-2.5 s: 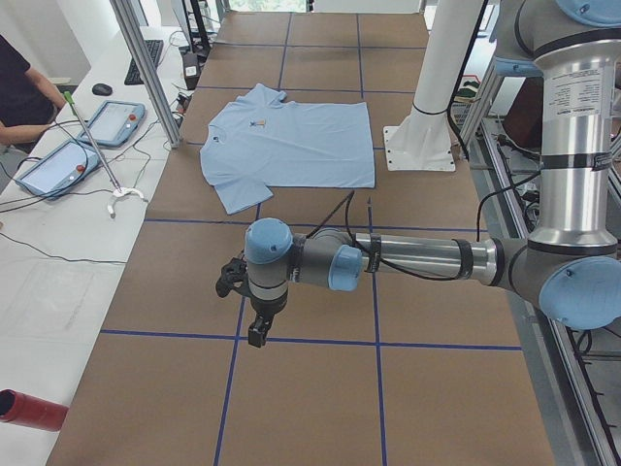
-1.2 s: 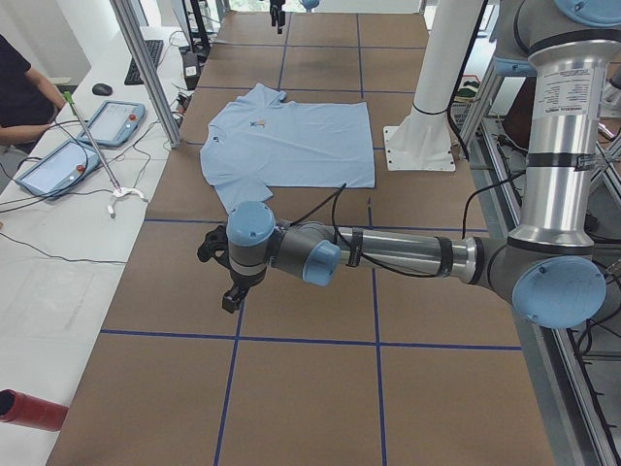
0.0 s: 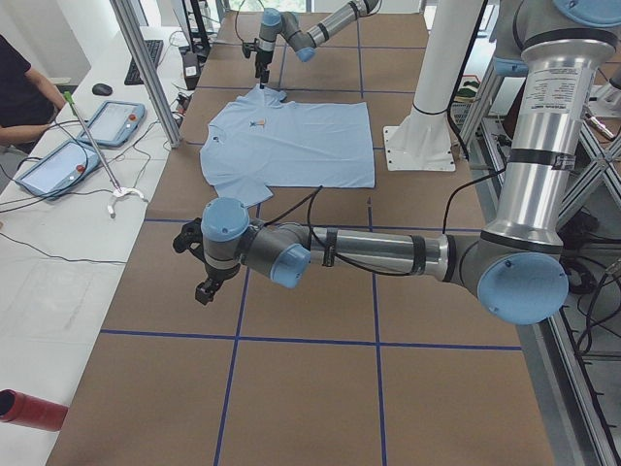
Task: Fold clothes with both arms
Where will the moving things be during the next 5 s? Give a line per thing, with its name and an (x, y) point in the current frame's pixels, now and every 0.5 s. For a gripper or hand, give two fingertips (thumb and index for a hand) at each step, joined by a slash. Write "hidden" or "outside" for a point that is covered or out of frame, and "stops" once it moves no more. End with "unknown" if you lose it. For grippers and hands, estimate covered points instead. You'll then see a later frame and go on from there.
hand on the right: (62, 102)/(59, 110) (62, 102)/(59, 110) (62, 102)/(59, 110) (62, 102)/(59, 110) (62, 102)/(59, 110) (62, 102)/(59, 110) (62, 102)/(58, 110) (46, 81)/(42, 85) (20, 49)/(17, 46) (24, 37)/(24, 32) (85, 65)/(92, 65)
robot's left gripper: (210, 297)/(233, 271) (209, 295)/(232, 269) (209, 294)/(232, 268) (208, 294)/(231, 268) (207, 293)/(230, 267) (205, 291)/(228, 265) (200, 281)/(222, 255) (203, 238)/(218, 214) (223, 211)/(232, 190) (227, 211)/(233, 191) (223, 215)/(228, 197)
robot's right gripper: (263, 91)/(259, 81) (263, 91)/(260, 82) (262, 90)/(261, 86) (260, 88)/(260, 88) (260, 96)/(259, 96) (249, 124)/(249, 123) (246, 128)/(244, 119) (253, 120)/(251, 110) (245, 97)/(245, 89) (243, 79)/(244, 72) (252, 70)/(252, 62)

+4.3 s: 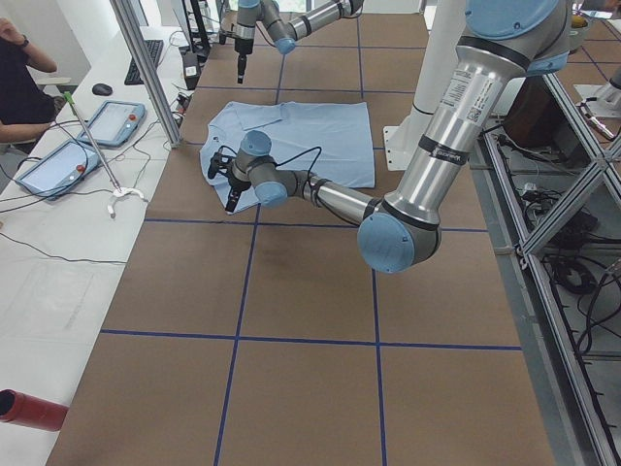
hand on the left: (52, 124)/(55, 129) outside outside outside outside outside outside (58, 92)/(66, 96) stops
hand on the right: (3, 28)/(1, 20) (65, 56)/(70, 54) (112, 56)/(120, 57) (149, 36)/(157, 34) (166, 25)/(173, 23) (122, 45)/(129, 46) (79, 65)/(85, 68) (50, 78)/(56, 83) (50, 80)/(56, 85) (50, 82)/(56, 87) (40, 67)/(43, 70)
robot's left gripper: (229, 210)/(235, 190) (224, 213)/(229, 194) (226, 218)/(230, 201) (228, 217)/(232, 204) (231, 208)/(231, 208) (230, 197)/(230, 197) (231, 163)/(231, 162) (242, 144)/(242, 143) (239, 150)/(239, 135) (238, 167)/(238, 149) (243, 169)/(243, 152)
robot's right gripper: (242, 84)/(242, 77) (251, 72)/(250, 63) (253, 71)/(252, 62) (253, 71)/(253, 63) (254, 73)/(253, 64) (255, 74)/(254, 66) stops

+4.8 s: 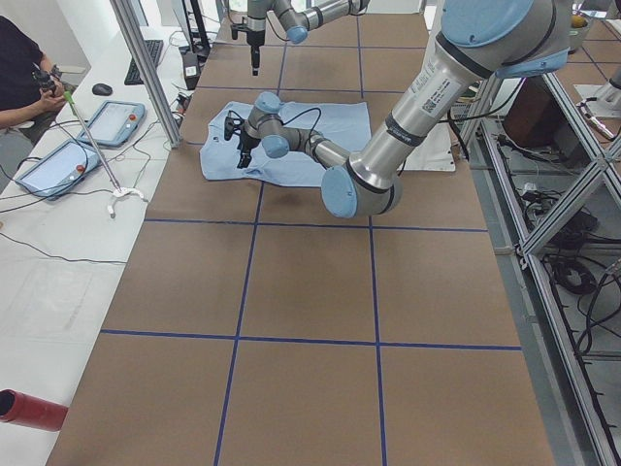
hand on the right: (50, 83)/(56, 88) (27, 50)/(29, 49) (4, 18)/(2, 11) (4, 12)/(1, 6) (5, 6)/(1, 2) (4, 7)/(1, 3) (4, 9)/(1, 4) (17, 28)/(16, 25) (37, 56)/(40, 58) (51, 75)/(57, 80) (52, 75)/(57, 81)
robot's left gripper: (240, 167)/(240, 150) (245, 170)/(246, 153) (252, 171)/(253, 154) (256, 170)/(256, 153) (267, 162)/(268, 146) (277, 157)/(278, 140) (289, 159)/(291, 140) (298, 161)/(301, 141) stops
robot's right gripper: (257, 77)/(256, 68) (257, 77)/(256, 68) (257, 77)/(256, 68) (256, 77)/(255, 68) (256, 77)/(255, 67) (257, 77)/(256, 68) (283, 79)/(282, 70) (326, 88)/(325, 80) (357, 107)/(355, 97) (363, 107)/(362, 97) (364, 110)/(363, 101)

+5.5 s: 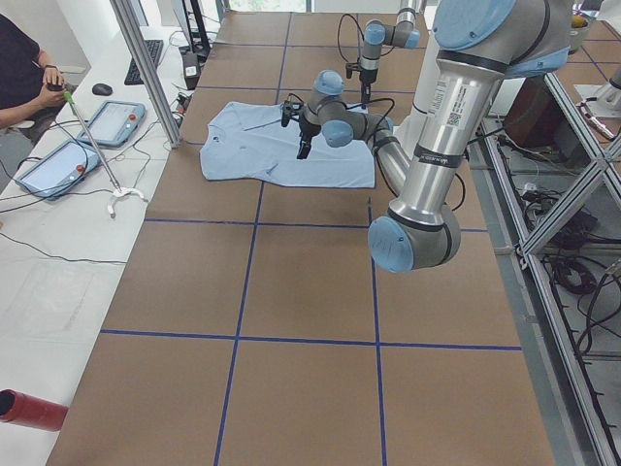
light blue t-shirt: (289, 145) (289, 145) (289, 145) (289, 145) (289, 145) (289, 145) (289, 144) (289, 144) (292, 143) (306, 142) (320, 141)
hand on the left: (56, 90)/(66, 94) (55, 89)/(64, 93) (55, 89)/(65, 93) (55, 89)/(65, 93) (56, 89)/(66, 93) (56, 89)/(66, 93) outside outside outside outside (62, 109)/(66, 112)
hand on the right: (52, 76)/(58, 83) (49, 77)/(56, 81) (49, 77)/(55, 81) (49, 77)/(55, 81) (49, 77)/(56, 81) (53, 75)/(60, 80) (97, 55)/(105, 57) (141, 36)/(149, 35) (171, 22)/(179, 19) (144, 31)/(154, 28) (117, 41)/(128, 37)
robot's left gripper: (299, 158)/(302, 138) (299, 159)/(302, 139) (316, 170)/(315, 150) (366, 185)/(358, 168) (378, 191)/(370, 176) (376, 193)/(369, 179) (374, 192)/(369, 182) (373, 189)/(370, 182) (370, 179)/(369, 178) (371, 165)/(371, 165) (397, 157)/(397, 157)
robot's right gripper: (365, 111)/(364, 104) (364, 108)/(364, 107) (362, 107)/(362, 107) (361, 105)/(361, 105) (360, 104)/(360, 104) (359, 104)/(359, 103) (359, 104)/(359, 104) (359, 104)/(359, 104) (359, 103)/(359, 103) (364, 99)/(364, 99) (385, 82)/(385, 82)

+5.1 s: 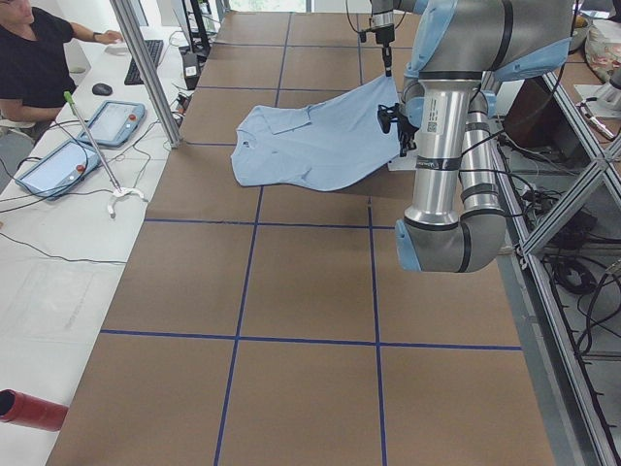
light blue t-shirt: (321, 141) (319, 142) (317, 143) (307, 144) (301, 144) (297, 145) stops
hand on the right: (115, 42)/(125, 38) (90, 69)/(94, 71) (66, 96)/(63, 104) stops
robot's left gripper: (401, 157)/(401, 156) (413, 152)/(413, 152) (384, 149)/(384, 149) (353, 155)/(353, 155) (321, 157)/(321, 156) (290, 170)/(290, 169) (278, 172)/(278, 172) (267, 177)/(267, 177) (261, 179)/(261, 179) (260, 176)/(260, 175) (261, 175)/(259, 164)
robot's right gripper: (388, 79)/(388, 79) (397, 68)/(396, 68) (368, 74)/(368, 74) (327, 78)/(327, 78) (301, 87)/(301, 87) (286, 85)/(286, 85) (271, 91)/(272, 91) (269, 95)/(269, 95) (267, 96)/(267, 96) stops

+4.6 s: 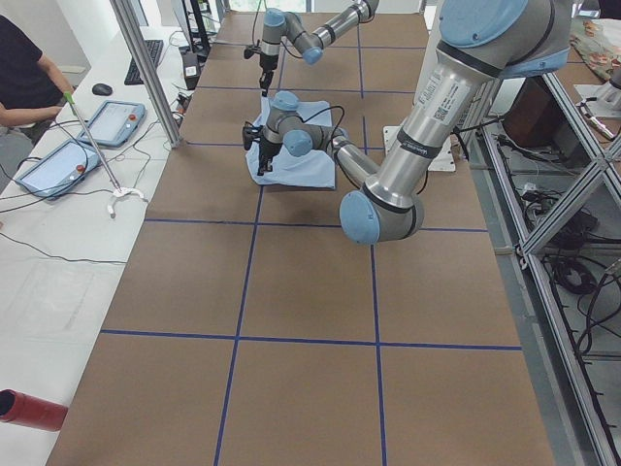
light blue t-shirt: (292, 146) (292, 146) (292, 146) (292, 146) (296, 143) (302, 139) (309, 135) (319, 131) (328, 128) (334, 125) (334, 125)
robot's left gripper: (261, 175)/(260, 174) (261, 175)/(259, 161) (263, 171)/(261, 153) (267, 166)/(264, 148) (269, 166)/(266, 148) (269, 166)/(266, 148) (269, 165)/(267, 147) (272, 161)/(269, 143) (295, 159)/(291, 140) (342, 165)/(331, 150) (349, 171)/(338, 158)
robot's right gripper: (266, 98)/(266, 97) (265, 99)/(268, 94) (287, 94)/(290, 89) (316, 100)/(317, 94) (324, 108)/(324, 102) (327, 107)/(327, 107) (350, 100)/(350, 100) (391, 98)/(391, 97) (378, 93)/(375, 90) (340, 78)/(338, 75) (329, 77)/(328, 74)

